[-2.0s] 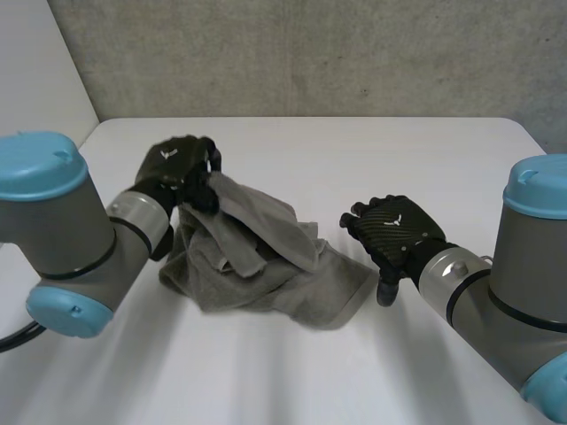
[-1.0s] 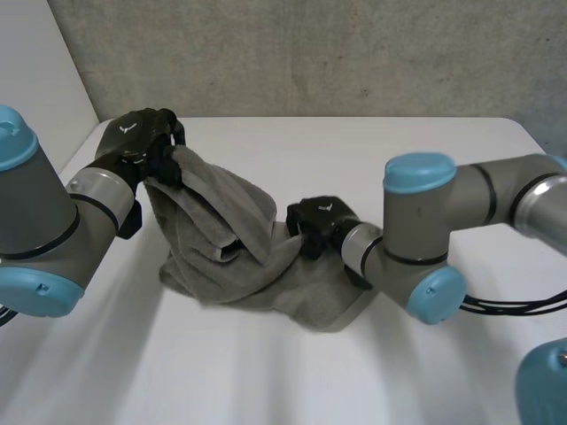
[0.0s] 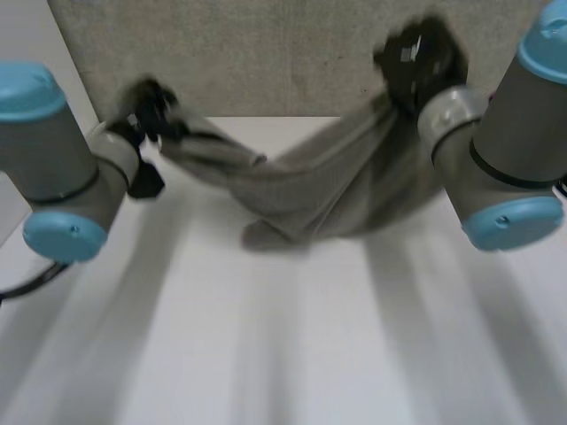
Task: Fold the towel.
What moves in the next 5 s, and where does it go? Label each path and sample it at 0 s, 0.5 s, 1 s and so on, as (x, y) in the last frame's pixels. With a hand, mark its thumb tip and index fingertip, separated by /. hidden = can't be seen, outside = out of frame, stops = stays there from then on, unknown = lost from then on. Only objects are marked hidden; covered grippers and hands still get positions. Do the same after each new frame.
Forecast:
gray towel: (315, 173) (292, 201) (275, 223) (278, 222) (279, 221) (279, 221) (279, 221) (301, 221) (321, 211) (296, 84) (304, 193)
left robot hand: (181, 133)/(175, 108) (170, 167)/(153, 112) (172, 207)/(152, 133) (222, 274)/(240, 217) (242, 294)/(272, 251) (249, 303)/(279, 262) (250, 294)/(277, 258) (193, 197)/(206, 159) (167, 206)/(175, 174) outside (123, 200)/(127, 176)
right robot hand: (406, 113)/(386, 81) (392, 183)/(371, 153) (382, 243)/(358, 214) (384, 263)/(357, 230) (387, 271)/(360, 236) (387, 271)/(359, 238) (388, 272)/(360, 237) (428, 200)/(403, 171) (454, 186)/(421, 158) (427, 97)/(399, 58) (418, 247)/(393, 212)

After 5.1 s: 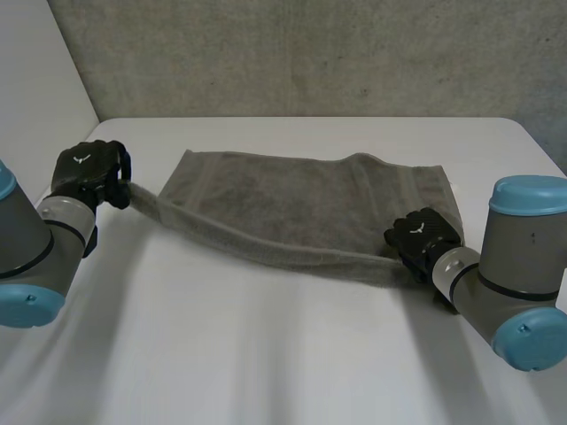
gray towel: (306, 215) (310, 214) (308, 211) (315, 249) (315, 274) (315, 274) (315, 274) (315, 271) (328, 254) (346, 233) (341, 250)
left robot hand: (123, 200)/(127, 176) (118, 203)/(122, 177) (85, 184)/(94, 160) (94, 206)/(105, 179) (165, 274)/(182, 228) (189, 373)/(237, 290) (190, 381)/(236, 307) (188, 358)/(221, 312) (157, 310)/(186, 267) (120, 257)/(148, 209) (163, 245)/(186, 206)
right robot hand: (416, 277)/(392, 243) (468, 283)/(447, 245) (504, 253)/(481, 220) (515, 267)/(481, 240) (484, 272)/(450, 247) (481, 282)/(447, 258) (481, 285)/(447, 261) (480, 288)/(446, 264) (511, 274)/(475, 247) (549, 257)/(511, 224) (503, 248)/(466, 217)

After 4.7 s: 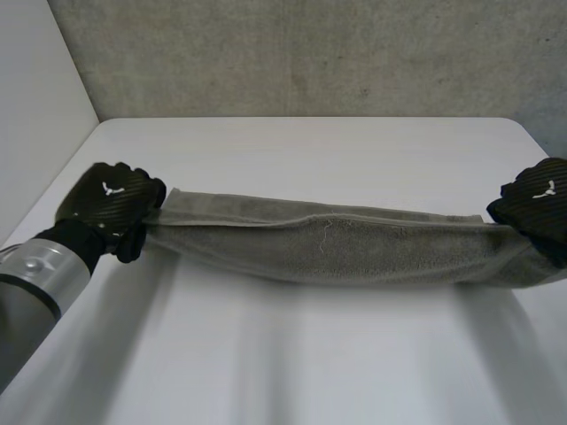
gray towel: (350, 241) (335, 256) (322, 229) (329, 235) (331, 237) (328, 236) (394, 244) (319, 243) stops
left robot hand: (128, 257)/(157, 207) (186, 237)/(205, 205) (188, 210)/(202, 177) (193, 220)/(211, 163) (186, 254)/(205, 183) (188, 263)/(205, 189) (182, 241)/(196, 161) (195, 223)/(206, 140) (199, 222)/(212, 140) (235, 243)/(250, 164) (264, 260)/(281, 183)
right robot hand: (543, 254)/(498, 217) (477, 243)/(445, 218) (454, 211)/(434, 183) (466, 212)/(444, 161) (479, 264)/(451, 199) (488, 274)/(467, 243) (565, 223)/(560, 189) (275, 266)/(251, 236) (262, 281)/(218, 231) (344, 283)/(313, 242) (409, 285)/(390, 251)

